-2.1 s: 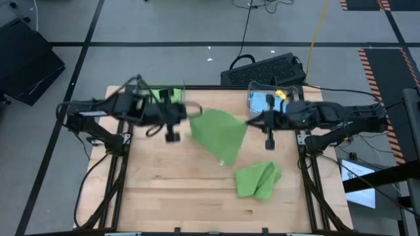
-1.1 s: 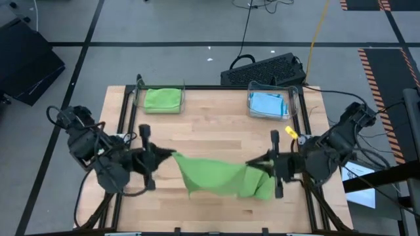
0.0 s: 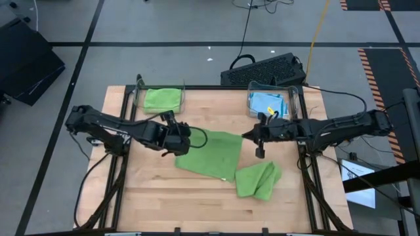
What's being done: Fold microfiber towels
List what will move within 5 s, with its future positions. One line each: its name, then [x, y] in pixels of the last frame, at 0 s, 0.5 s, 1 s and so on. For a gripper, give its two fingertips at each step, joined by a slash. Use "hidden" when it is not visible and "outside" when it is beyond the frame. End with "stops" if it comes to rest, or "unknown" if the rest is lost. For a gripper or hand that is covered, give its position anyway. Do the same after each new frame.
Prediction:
robot's left gripper: [183, 127]/[183, 127] [180, 136]/[180, 136] [179, 140]/[179, 141] [179, 143]/[179, 143] [179, 146]/[179, 147] [178, 147]/[179, 149] [180, 152]/[181, 159] [184, 148]/[185, 154] [183, 150]/[185, 155] [180, 154]/[181, 161] [173, 157]/[174, 165]
robot's right gripper: [242, 135]/[242, 135] [240, 153]/[240, 153] [237, 165]/[237, 165] [236, 169]/[236, 169] [235, 175]/[235, 175] [236, 182]/[235, 176] [234, 179]/[234, 172] [229, 175]/[229, 173] [225, 182]/[225, 181] [228, 185]/[228, 184] [227, 185]/[227, 185]

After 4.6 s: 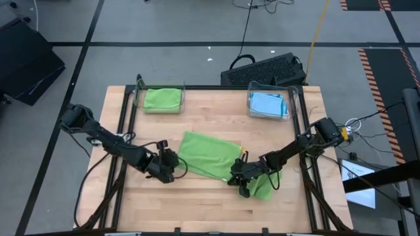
robot's left gripper: [177, 155]/[179, 163] [171, 157]/[172, 163] [176, 159]/[176, 161] [174, 168]/[174, 169] [173, 169]/[174, 175] [191, 148]/[193, 153] [188, 146]/[189, 149] [189, 143]/[189, 147] [179, 135]/[182, 143] [185, 132]/[188, 142] [182, 135]/[185, 142]
robot's right gripper: [228, 185]/[228, 184] [226, 182]/[226, 181] [229, 178]/[229, 178] [231, 181]/[231, 180] [233, 182]/[233, 182] [225, 168]/[225, 167] [226, 175]/[226, 174] [221, 173]/[221, 172] [226, 166]/[226, 166] [225, 160]/[225, 159] [224, 161]/[224, 160]

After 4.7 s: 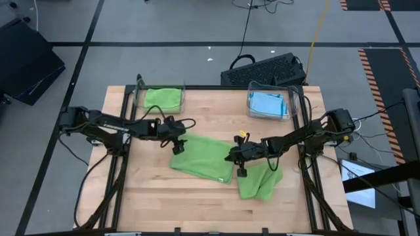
green microfiber towel: [203, 158] [203, 158] [203, 158] [199, 161] [194, 166] stops
robot's left gripper: [184, 131]/[187, 141] [184, 139]/[186, 144] [186, 159]/[188, 163] [177, 162]/[180, 166] [170, 156]/[172, 161] [170, 151]/[173, 155] [170, 154]/[173, 158] [166, 159]/[169, 163] [164, 160]/[167, 163] [164, 159]/[167, 162] [166, 156]/[170, 159]
robot's right gripper: [225, 160]/[225, 159] [220, 155]/[220, 155] [209, 159]/[209, 157] [216, 171]/[216, 171] [200, 181]/[200, 181] [190, 146]/[191, 140] [181, 142]/[184, 135] [183, 137]/[187, 130] [182, 141]/[185, 135] [182, 140]/[182, 139] [184, 140]/[184, 140]

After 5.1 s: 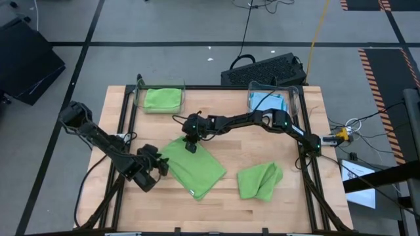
green microfiber towel: [193, 167] [193, 167] [193, 167] [192, 167] [199, 163] [206, 160] [209, 166] stops
robot's left gripper: [162, 155]/[169, 159] [152, 156]/[164, 158] [157, 154]/[163, 155] [162, 150]/[162, 150] [170, 140]/[171, 140] [182, 145]/[182, 145] [189, 155]/[189, 155] [192, 159]/[192, 159] [192, 159]/[192, 159] [193, 160]/[193, 160] [192, 160]/[194, 166]
robot's right gripper: [184, 140]/[184, 140] [184, 140]/[184, 140] [184, 140]/[184, 140] [187, 138]/[187, 138] [199, 131]/[199, 131] [215, 138]/[215, 138] [222, 157]/[222, 156] [224, 164]/[224, 164] [222, 169]/[222, 168] [223, 173]/[223, 172] [225, 181]/[224, 175]

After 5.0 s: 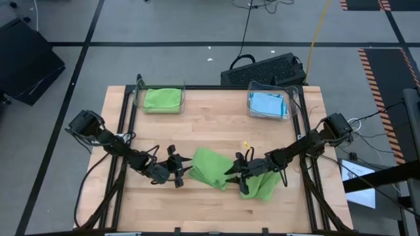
robot's left gripper: [192, 160]/[194, 166] [188, 160]/[190, 169] [196, 155]/[199, 163] [197, 165]/[198, 169] [197, 165]/[198, 169] [198, 166]/[199, 169] [209, 163]/[210, 167] [207, 162]/[209, 165] [207, 160]/[208, 164] [208, 159]/[209, 163] [209, 160]/[212, 172]
robot's right gripper: [225, 181]/[224, 175] [222, 177]/[223, 171] [216, 173]/[216, 170] [212, 184]/[212, 183] [217, 190]/[217, 189] [226, 185]/[225, 183] [232, 184]/[230, 176] [229, 184]/[226, 176] [229, 179]/[225, 173] [226, 176]/[226, 176] [220, 165]/[220, 165]

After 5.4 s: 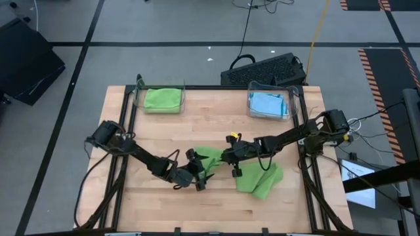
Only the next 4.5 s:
green microfiber towel: [207, 161] [208, 160] [200, 145] [192, 130] [181, 116] [169, 101] [164, 97] stops
robot's left gripper: [209, 157]/[214, 174] [211, 158]/[215, 169] [211, 162]/[211, 162] [192, 132]/[192, 132] [172, 86]/[173, 86] [165, 81]/[165, 81] [167, 83]/[167, 83] [167, 83]/[167, 83] [166, 90]/[166, 91] [163, 83]/[162, 91]
robot's right gripper: [219, 160]/[219, 160] [218, 159]/[218, 159] [219, 158]/[219, 158] [227, 150]/[226, 143] [230, 141]/[231, 134] [229, 139]/[229, 132] stops

